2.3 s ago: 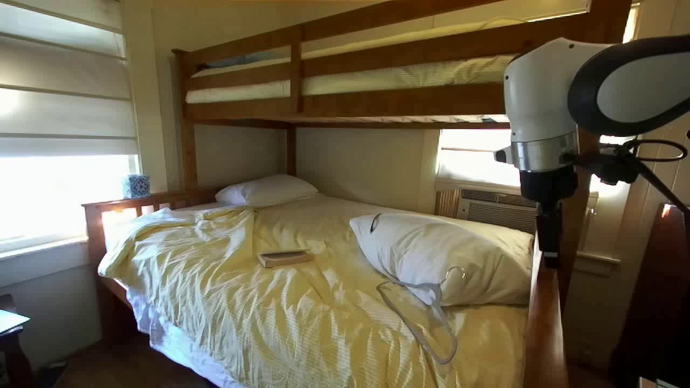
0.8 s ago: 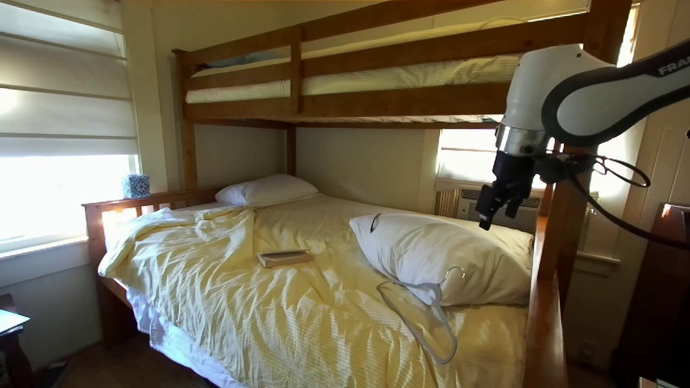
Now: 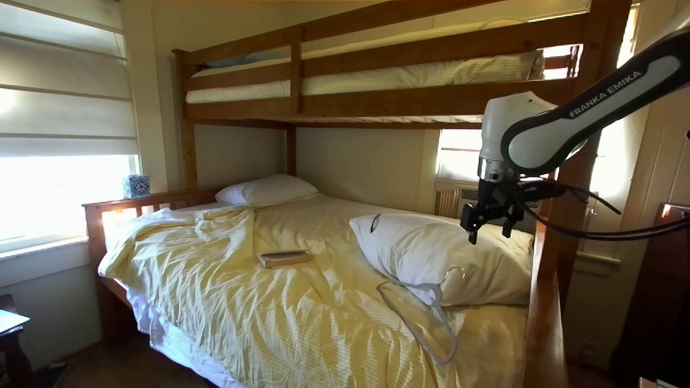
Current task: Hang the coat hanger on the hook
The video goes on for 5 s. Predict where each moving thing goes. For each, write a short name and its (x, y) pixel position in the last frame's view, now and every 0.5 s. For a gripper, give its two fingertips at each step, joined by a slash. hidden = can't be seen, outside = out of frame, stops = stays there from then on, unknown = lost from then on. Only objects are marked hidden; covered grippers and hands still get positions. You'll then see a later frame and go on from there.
grey coat hanger: (425, 313) (425, 313) (425, 313) (425, 313) (425, 313) (429, 316) (431, 313) (440, 314) (474, 324) (468, 319) (468, 319)
gripper: (505, 236)/(474, 242) (488, 255)/(455, 256) (473, 286)/(441, 288) (462, 292)/(430, 296) (461, 295)/(432, 300) (454, 300)/(439, 303) (441, 300)/(434, 301) (445, 281)/(439, 284) (489, 239)/(484, 245) (473, 237)/(466, 246) (462, 264)/(443, 278)

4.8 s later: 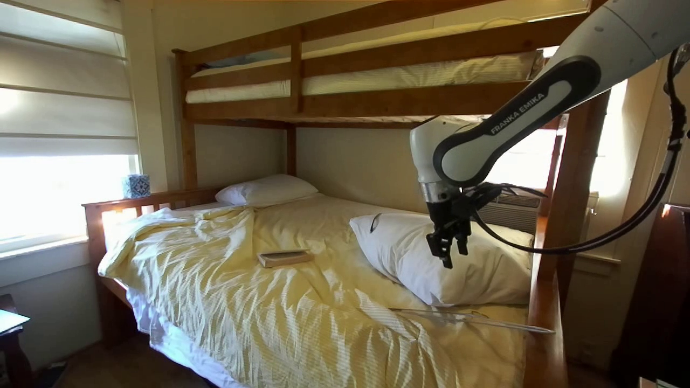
grey coat hanger: (468, 319) (468, 319) (468, 318) (468, 317) (459, 305) (448, 289) (447, 261) (461, 213) (486, 189) (503, 199) (502, 205)
gripper: (463, 254)/(450, 266) (463, 283)/(441, 300) (460, 301)/(438, 320) (459, 311)/(446, 323) (445, 313)/(443, 314) (414, 286)/(413, 287) (433, 250)/(433, 251) (444, 212)/(444, 214) (463, 181)/(463, 182) (488, 194)/(488, 195) (488, 203)/(488, 204)

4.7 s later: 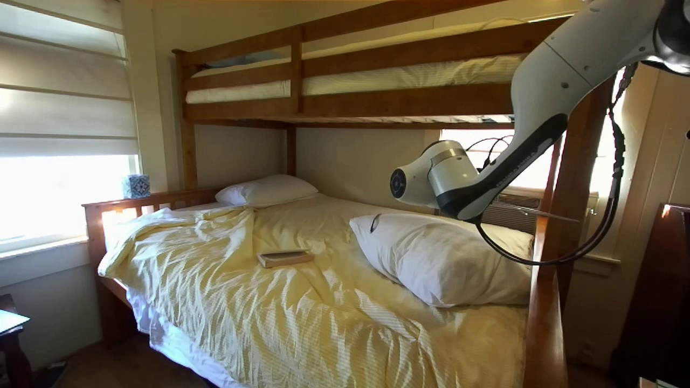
grey coat hanger: (506, 206) (500, 204) (484, 213) (468, 223) (456, 232) stops
gripper: (489, 200)/(488, 201) (480, 199)/(480, 201) (452, 193)/(452, 195) (446, 194)/(447, 198) (438, 192)/(440, 210) (449, 163)/(443, 189) (458, 160)/(449, 185) (462, 163)/(445, 184) (469, 161)/(447, 178) (466, 165)/(442, 181) (458, 184)/(433, 192)

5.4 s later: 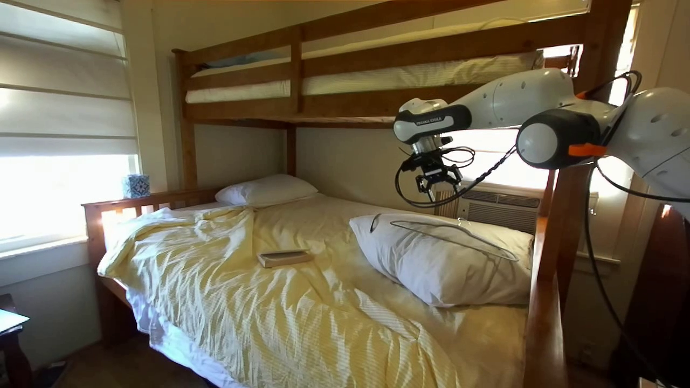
grey coat hanger: (454, 235) (454, 235) (454, 235) (454, 235) (454, 235) (454, 235) (453, 235) (445, 233) (430, 226) (410, 216) (377, 198)
gripper: (459, 195)/(436, 201) (447, 201)/(426, 201) (433, 213)/(420, 207) (429, 214)/(421, 205) (426, 223)/(423, 214) (427, 225)/(427, 219) (426, 226)/(426, 225) (417, 224)/(417, 223) (397, 221)/(396, 220) (382, 215)/(380, 214) (353, 197)/(350, 195)

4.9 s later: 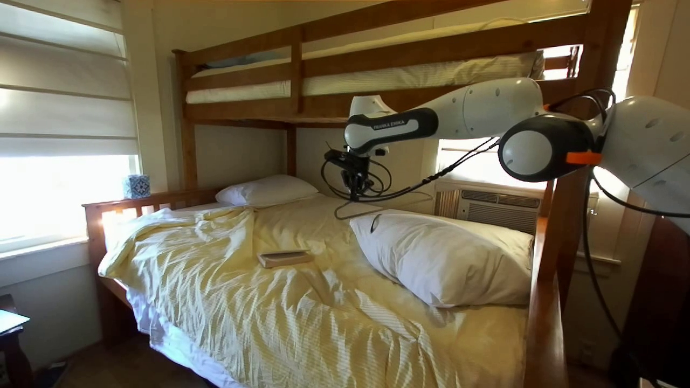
grey coat hanger: (381, 202) (354, 172) (340, 153) (338, 132) (335, 118) (333, 116) (337, 107) (349, 99) (356, 101) (364, 115) (383, 134)
gripper: (357, 200)/(354, 199) (325, 169)/(322, 166) (320, 146)/(318, 143) (317, 118)/(316, 115) (323, 103)/(323, 99) (319, 99)/(319, 95) (328, 78)/(329, 74) (347, 67)/(350, 65) (355, 65)/(358, 63) (355, 79)/(358, 77) (345, 111)/(351, 98)

